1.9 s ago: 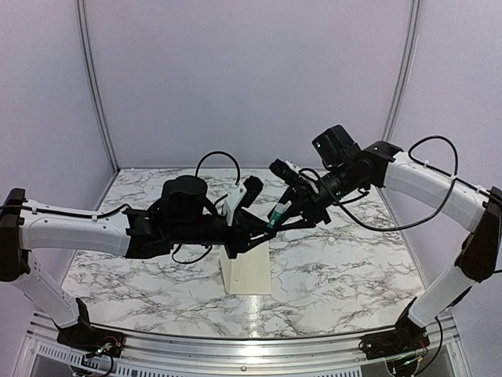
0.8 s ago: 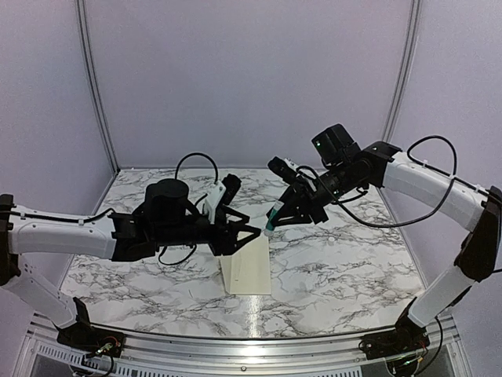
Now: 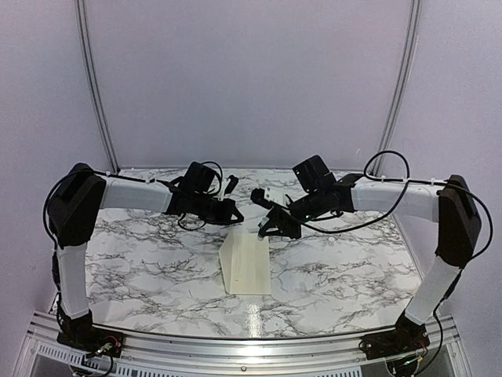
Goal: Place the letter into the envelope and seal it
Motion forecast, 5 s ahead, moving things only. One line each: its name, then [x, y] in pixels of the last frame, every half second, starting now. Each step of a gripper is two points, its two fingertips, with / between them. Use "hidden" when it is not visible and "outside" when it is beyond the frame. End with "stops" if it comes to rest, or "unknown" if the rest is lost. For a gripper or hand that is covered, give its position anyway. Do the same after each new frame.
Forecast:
green and white glue stick: [263, 229] [257, 243] [255, 246] [253, 246] [252, 247] [250, 249] [248, 252] stops
robot's left gripper: [241, 220]/[242, 220] [244, 235]/[244, 235] [246, 240]/[246, 240] stops
robot's right gripper: [261, 232]/[261, 229] [254, 247]/[254, 243] [253, 251]/[253, 247] [250, 250]/[250, 247] [249, 252]/[250, 249] [249, 254]/[249, 250] [247, 260]/[247, 257] [244, 255]/[245, 252] [244, 255]/[245, 252] [247, 263]/[246, 260] [246, 257]/[246, 254]

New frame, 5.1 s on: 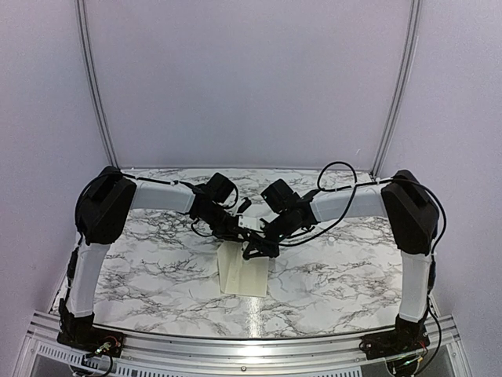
green and white glue stick: [246, 251] [249, 254] [250, 255] [250, 252] [250, 255] [248, 243] [268, 184] [302, 162] [300, 169] stops
robot's left gripper: [247, 241]/[247, 241] [247, 241]/[247, 241] [247, 241]/[247, 241] [247, 241]/[247, 241] [247, 241]/[247, 241] [247, 241]/[247, 241] [250, 220]/[255, 221] [254, 140]/[263, 145] [274, 170]/[284, 179] [287, 176]/[293, 182] [293, 181]/[296, 185]
robot's right gripper: [246, 255]/[246, 252] [249, 257]/[249, 254] [249, 263]/[249, 259] [249, 257]/[249, 254] [249, 260]/[249, 257] [249, 257]/[248, 254] [271, 182]/[272, 178] [300, 166]/[300, 164] [300, 170]/[298, 168] stops

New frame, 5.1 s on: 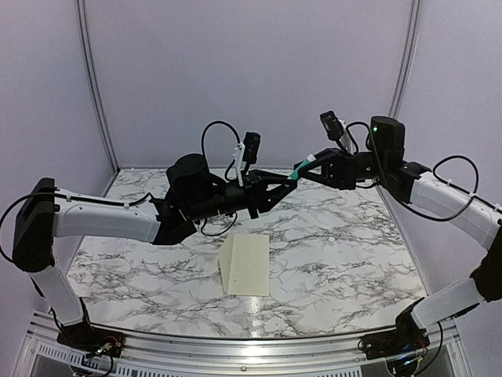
green and white glue stick: [300, 170] [289, 181] [280, 208] [278, 217] [278, 219] [280, 203] [283, 177] [283, 161] [283, 166] stops
robot's left gripper: [293, 181]/[296, 184] [286, 185]/[288, 187] [273, 217]/[275, 217] [273, 221]/[275, 220] [274, 226]/[276, 224] [257, 203]/[266, 203] [239, 184]/[250, 191] [257, 172]/[267, 180] [272, 163]/[283, 170] [282, 161]/[289, 166] [288, 168]/[292, 170]
robot's right gripper: [300, 172]/[298, 170] [312, 150]/[310, 144] [315, 186]/[316, 169] [299, 221]/[294, 203] [295, 221]/[293, 214] [291, 217]/[291, 212] [287, 190]/[287, 187] [281, 182]/[280, 180] [281, 189]/[280, 187] stops

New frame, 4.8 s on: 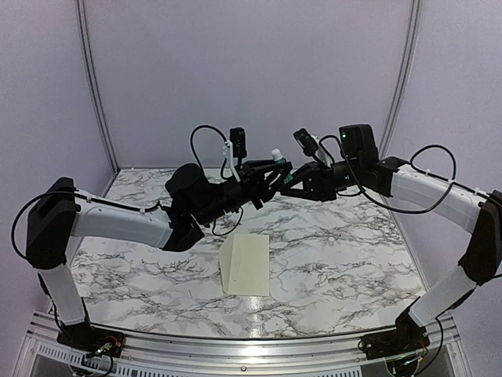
green and white glue stick: [283, 168] [283, 170] [226, 188] [195, 218] [196, 244] [208, 255] [225, 256] [237, 258] stops
robot's left gripper: [286, 163]/[291, 166] [287, 169]/[290, 171] [228, 177]/[232, 177] [191, 222]/[195, 222] [199, 247]/[203, 247] [210, 256]/[214, 256] [228, 254]/[231, 254] [239, 261]/[243, 261] [241, 265]/[245, 264] stops
robot's right gripper: [281, 191]/[280, 189] [282, 194]/[279, 190] [276, 217]/[276, 214] [257, 246]/[257, 246] [261, 255]/[261, 255] [262, 262]/[262, 262] [262, 262]/[262, 262] [262, 262]/[262, 262] [262, 262]/[262, 262] [252, 256]/[252, 256] [249, 260]/[249, 260]

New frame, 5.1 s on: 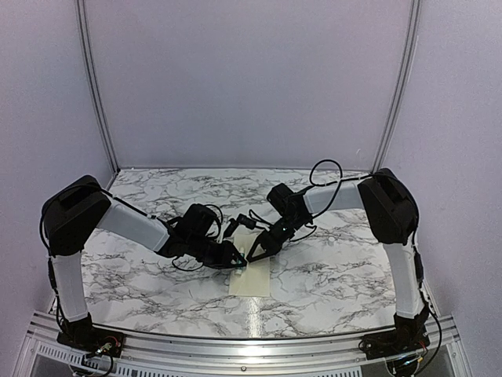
green and white glue stick: [239, 262] [236, 255] [233, 267] [234, 270] [235, 272] [235, 263] [236, 249] [237, 250] [237, 251] [237, 251] [237, 245]
robot's left gripper: [242, 265]/[245, 265] [238, 260]/[241, 259] [235, 272]/[239, 271] [237, 275]/[240, 274] [237, 275]/[240, 274] [234, 265]/[237, 264] [239, 252]/[242, 251] stops

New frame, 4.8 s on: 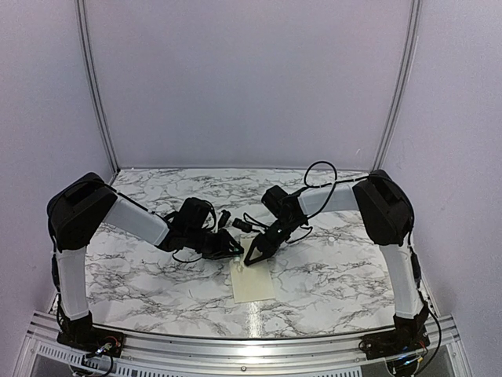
green and white glue stick: [237, 251] [238, 238] [243, 194] [248, 158] [266, 163] [272, 167] [273, 168] [272, 165] [272, 162] [278, 168] [284, 173]
robot's left gripper: [239, 253]/[242, 252] [239, 242]/[242, 240] [243, 210]/[247, 209] [251, 152]/[254, 152] [273, 170]/[275, 171] [279, 167]/[280, 168] [280, 170]/[281, 171] [279, 171]/[280, 173] [276, 160]/[280, 160] [287, 164]/[290, 166] [294, 178]/[295, 181]
robot's right gripper: [248, 263]/[248, 263] [252, 256]/[252, 256] [292, 183]/[295, 177] [304, 159]/[313, 145] [290, 191]/[287, 183] [282, 201]/[274, 193] [280, 191]/[274, 187] [277, 188]/[275, 187] [279, 173]/[280, 170] [298, 180]/[300, 170] [290, 204]/[283, 196]

